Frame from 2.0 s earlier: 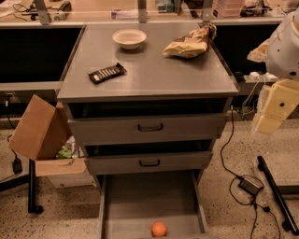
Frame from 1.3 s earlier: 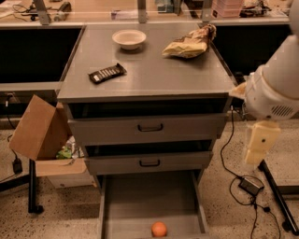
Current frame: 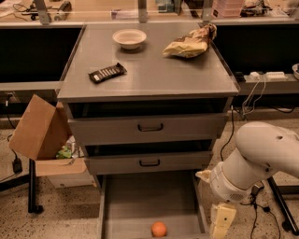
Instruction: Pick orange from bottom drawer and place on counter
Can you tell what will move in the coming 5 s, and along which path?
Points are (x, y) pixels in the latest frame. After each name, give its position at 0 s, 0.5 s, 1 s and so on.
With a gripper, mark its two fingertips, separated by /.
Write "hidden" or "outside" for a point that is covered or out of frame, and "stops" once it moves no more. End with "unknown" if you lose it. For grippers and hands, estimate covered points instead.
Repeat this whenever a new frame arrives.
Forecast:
robot gripper with yellow fingers: (196, 174)/(215, 237) (193, 176)/(213, 237) (182, 184)/(205, 237) (169, 193)/(196, 237) (164, 198)/(192, 237) (160, 201)/(189, 237) (154, 204)/(186, 237) (152, 206)/(185, 236) (150, 207)/(184, 235) (148, 209)/(182, 234) (145, 210)/(180, 232)

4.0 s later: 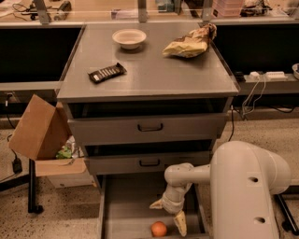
robot gripper with yellow fingers: (150, 207)/(184, 235) (148, 209)/(182, 234) (145, 210)/(180, 232) (143, 212)/(178, 231) (142, 214)/(176, 232) (140, 216)/(174, 233) (140, 217)/(173, 234) (139, 219)/(173, 234) (142, 225)/(168, 235) (146, 228)/(166, 235) (149, 225)/(167, 233)

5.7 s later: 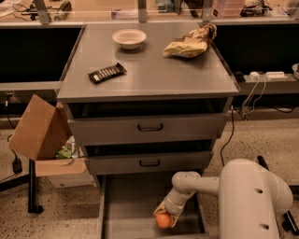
orange: (163, 220) (160, 218) (151, 212) (139, 204) (135, 201) (135, 197) (135, 186) (143, 176) (150, 167) (161, 146) (173, 140)
robot gripper with yellow fingers: (154, 215)/(172, 227) (151, 213)/(169, 225) (142, 208)/(161, 218) (128, 201)/(149, 207) (123, 199)/(145, 203) (123, 194)/(145, 199) (123, 180)/(143, 190) (131, 170)/(149, 182) (138, 161)/(156, 173) (150, 137)/(167, 155) (163, 130)/(178, 150)

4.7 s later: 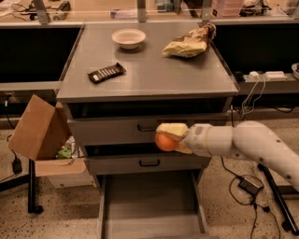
orange: (167, 140) (176, 141) (191, 124) (210, 100) (217, 88) (216, 77) (208, 54) (197, 36) (185, 42) (172, 49) (167, 56)
robot gripper with yellow fingers: (156, 130)/(172, 149) (166, 130)/(181, 151) (183, 112)/(195, 136) (203, 85)/(210, 114) (211, 73)/(216, 103) (212, 61)/(213, 93) (207, 35)/(202, 70) (195, 17)/(189, 54) (182, 24)/(180, 60) (168, 33)/(170, 67) (165, 41)/(165, 72)

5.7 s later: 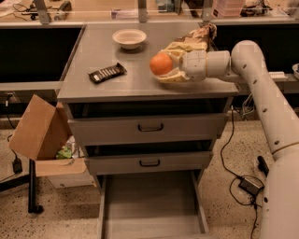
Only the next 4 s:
orange: (161, 64) (168, 60) (174, 56) (174, 56) (174, 55) (174, 55) (171, 58) (167, 59) (163, 55)
robot gripper with yellow fingers: (160, 52)/(157, 78) (166, 48)/(163, 74) (171, 44)/(168, 70) (171, 43)/(169, 70) (171, 43)/(170, 69) (171, 43)/(169, 69) (172, 41)/(170, 74) (176, 37)/(172, 79) (183, 29)/(176, 80)

